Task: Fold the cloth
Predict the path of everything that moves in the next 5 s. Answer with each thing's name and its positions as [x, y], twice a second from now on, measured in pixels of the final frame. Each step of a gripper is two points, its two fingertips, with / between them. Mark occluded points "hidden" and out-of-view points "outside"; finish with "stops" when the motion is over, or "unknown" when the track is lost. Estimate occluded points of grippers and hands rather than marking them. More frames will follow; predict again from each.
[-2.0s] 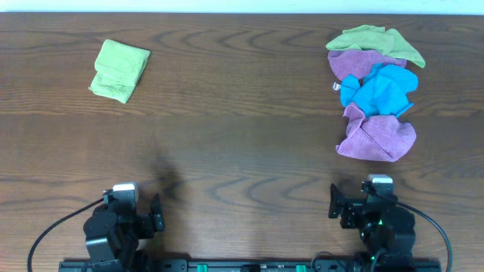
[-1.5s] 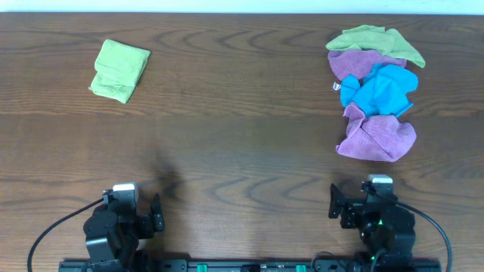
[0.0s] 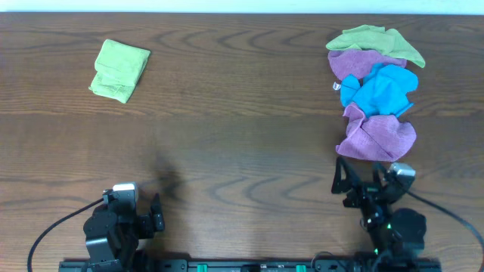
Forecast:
purple cloth: [376, 137] [376, 137] [376, 137] [375, 137] [374, 139] [286, 127] [231, 124] [240, 142] [242, 145] [242, 145] [226, 161]
robot's right gripper: [340, 157]/[372, 162] [332, 137]/[363, 148] [335, 128]/[368, 141] [337, 130]/[367, 139] [348, 142]/[348, 142] [276, 106]/[276, 106] [287, 112]/[306, 116] [298, 128]/[317, 129] [273, 121]/[273, 121] [265, 126]/[265, 126] [249, 154]/[249, 154]

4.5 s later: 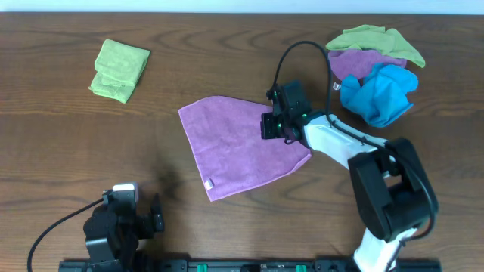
purple cloth: [242, 145] [226, 161] [211, 178] [212, 178] [212, 178] [212, 178] [212, 178] [207, 173] [206, 167] [209, 169] [212, 170]
robot's right gripper: [265, 126]/[265, 126] [249, 154]/[249, 154] [225, 182]/[225, 182] [240, 152]/[240, 152] [271, 167]/[276, 167] [265, 187]/[275, 187] [257, 177]/[270, 178] [243, 156]/[250, 154] [247, 144]/[251, 140] [253, 152]/[263, 152] [250, 168]/[250, 168]

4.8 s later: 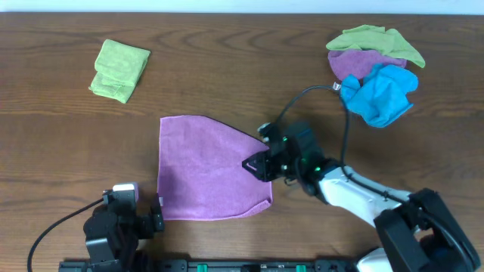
purple cloth: [211, 170] [215, 170] [247, 169] [244, 173] stops
robot's left gripper: [119, 198]/[157, 197] [119, 198]/[157, 197] [119, 198]/[157, 197] [119, 198]/[157, 197] [119, 198]/[157, 197] [119, 198]/[157, 197] [119, 198]/[157, 197] [117, 197]/[155, 193] [164, 195]/[187, 191] [169, 201]/[187, 193] [170, 209]/[186, 198]
robot's right gripper: [243, 164]/[248, 162] [263, 173]/[263, 173] [297, 169]/[297, 169] [287, 185]/[287, 185] [290, 162]/[293, 162] [297, 162]/[307, 164] [311, 172]/[320, 172] [316, 199]/[329, 197] [313, 202]/[327, 201] stops

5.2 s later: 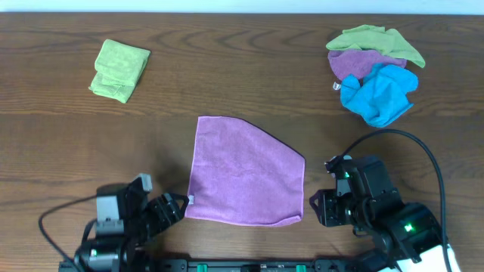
robot's left gripper: [168, 210]/[187, 199] [176, 207]/[197, 205] [180, 208]/[196, 206] [184, 208]/[196, 206] [188, 212]/[199, 210] [194, 210]/[195, 210] stops
robot's right gripper: [311, 201]/[325, 200] [307, 196]/[321, 195] [307, 194]/[321, 193] [307, 194]/[321, 193] [307, 194]/[321, 193] [308, 198]/[320, 198] [292, 211]/[303, 209] [290, 214]/[300, 213] [284, 220]/[294, 220] [293, 229]/[303, 231] [296, 227]/[307, 232]

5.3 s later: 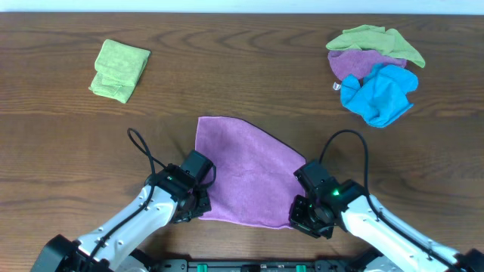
purple cloth: [244, 176] [242, 174] [241, 163] [238, 173] [239, 173] [238, 160] [237, 147] [237, 138] [239, 131] stops
robot's left gripper: [197, 209]/[198, 209] [197, 212]/[198, 211] [193, 165]/[194, 164] [176, 169]/[177, 168] [171, 182]/[172, 182] [170, 190]/[171, 190] [184, 127]/[185, 126] [175, 92]/[190, 82] [174, 124]/[187, 118] [190, 120]/[191, 120] [194, 136]/[195, 135]
robot's right gripper: [291, 224]/[298, 228] [290, 218]/[290, 218] [291, 173]/[291, 173] [307, 161]/[307, 161] [311, 178]/[311, 178] [303, 187]/[303, 187] [295, 128]/[295, 128] [274, 83]/[286, 85] [296, 94]/[296, 94] [286, 115]/[286, 115] [276, 126]/[276, 126]

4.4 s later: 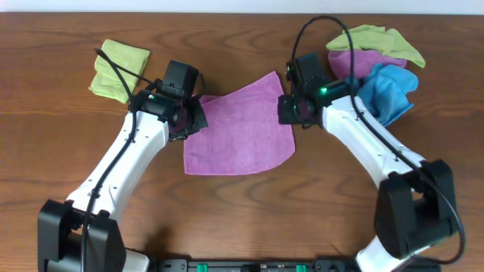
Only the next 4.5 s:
purple cloth: [240, 130] [240, 130] [240, 132] [236, 153] [234, 159] [225, 154] [229, 155] [234, 157] stops
robot's left gripper: [190, 123]/[191, 122] [194, 134]/[194, 133] [193, 150]/[193, 150] [189, 172]/[189, 172] [185, 155]/[185, 154] [182, 139]/[183, 139] [184, 134]/[185, 133] [192, 137]/[192, 137] [201, 122]/[201, 121] [200, 113]/[201, 113]
robot's right gripper: [287, 113]/[287, 113] [275, 124]/[275, 124] [281, 143]/[281, 143] [279, 174]/[279, 174] [275, 182]/[275, 182] [259, 150]/[259, 150] [266, 171]/[276, 170] [271, 170]/[271, 170] [287, 167]/[287, 167] [282, 175]/[294, 177]

